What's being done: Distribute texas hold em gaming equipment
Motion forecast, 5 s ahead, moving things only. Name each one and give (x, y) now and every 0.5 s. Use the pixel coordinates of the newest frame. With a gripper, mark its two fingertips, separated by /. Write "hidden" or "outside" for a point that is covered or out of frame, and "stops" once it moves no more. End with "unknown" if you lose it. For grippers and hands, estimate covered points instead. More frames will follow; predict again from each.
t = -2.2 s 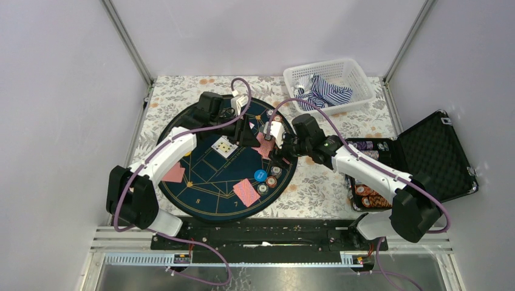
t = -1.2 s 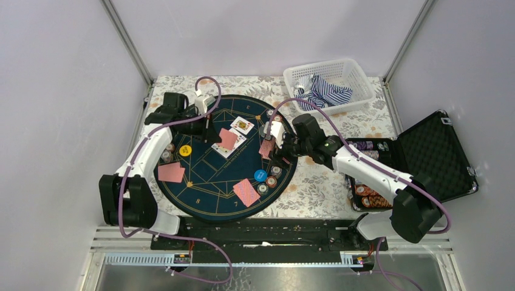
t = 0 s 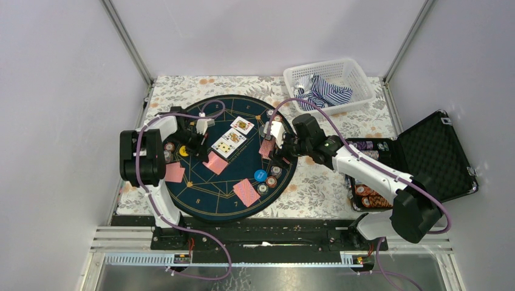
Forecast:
red-backed playing card: (266, 148) (266, 148) (266, 148) (266, 148) (266, 148) (266, 147) (265, 147) (265, 147) (264, 147) (256, 140) (230, 159)
left gripper: (206, 162)/(208, 160) (206, 158)/(208, 156) (201, 154)/(207, 151) (205, 139)/(214, 135) (220, 133)/(229, 129) (236, 139)/(242, 135) (251, 146)/(256, 140) (258, 149)/(262, 144) (260, 149)/(262, 146) (249, 143)/(250, 140) (222, 160)/(224, 157)

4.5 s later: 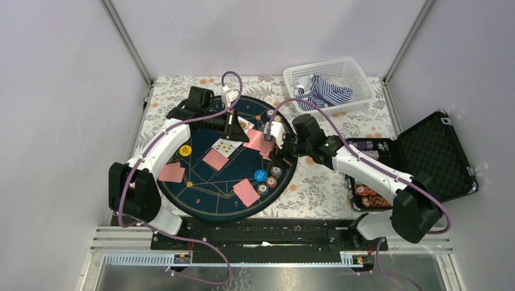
red-backed playing card: (255, 140) (228, 160) (210, 175) (206, 175) (203, 171) stops
left gripper: (248, 142)/(249, 139) (220, 162)/(223, 158) (201, 175)/(204, 171) (196, 174)/(199, 170) (191, 169)/(197, 167) (193, 160)/(203, 158) (209, 139)/(219, 135) (241, 145)/(250, 140) (253, 151)/(261, 145) (256, 152)/(262, 145) (253, 144)/(254, 136)

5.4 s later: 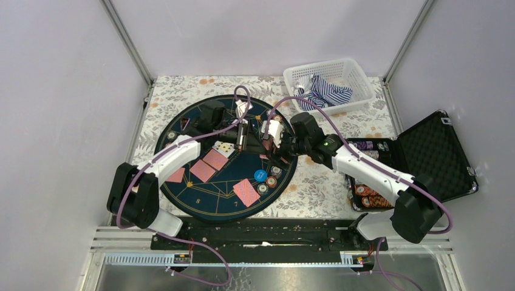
deck of red-backed cards: (266, 146) (266, 146) (262, 144) (247, 135) (225, 120) (213, 119) (212, 121) (210, 124) stops
left gripper: (266, 154)/(268, 146) (268, 153)/(269, 148) (261, 151)/(262, 147) (241, 140)/(243, 137) (222, 127)/(224, 124) (212, 124)/(214, 121) (209, 126)/(212, 123) (203, 130)/(209, 124) (189, 127)/(199, 123) (175, 122)/(186, 121) (176, 124)/(185, 123)
right gripper: (269, 155)/(271, 146) (269, 156)/(271, 146) (271, 160)/(268, 147) (279, 161)/(271, 147) (290, 159)/(279, 144) (291, 159)/(279, 144) (291, 159)/(279, 144) (291, 159)/(279, 144) (294, 161)/(281, 145) (299, 164)/(284, 145) (300, 163)/(286, 145)

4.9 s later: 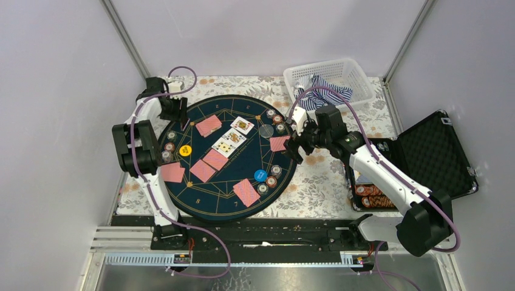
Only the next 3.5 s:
dark triangular all-in marker: (184, 124) (183, 123) (198, 110) hidden (232, 168) (230, 170) hidden hidden
left gripper: (176, 125)/(186, 123) (178, 123)/(183, 121) (193, 114)/(198, 111) (218, 147)/(224, 144) (227, 167)/(233, 163) (227, 171)/(233, 168) (227, 176)/(235, 171) (227, 180)/(238, 174)

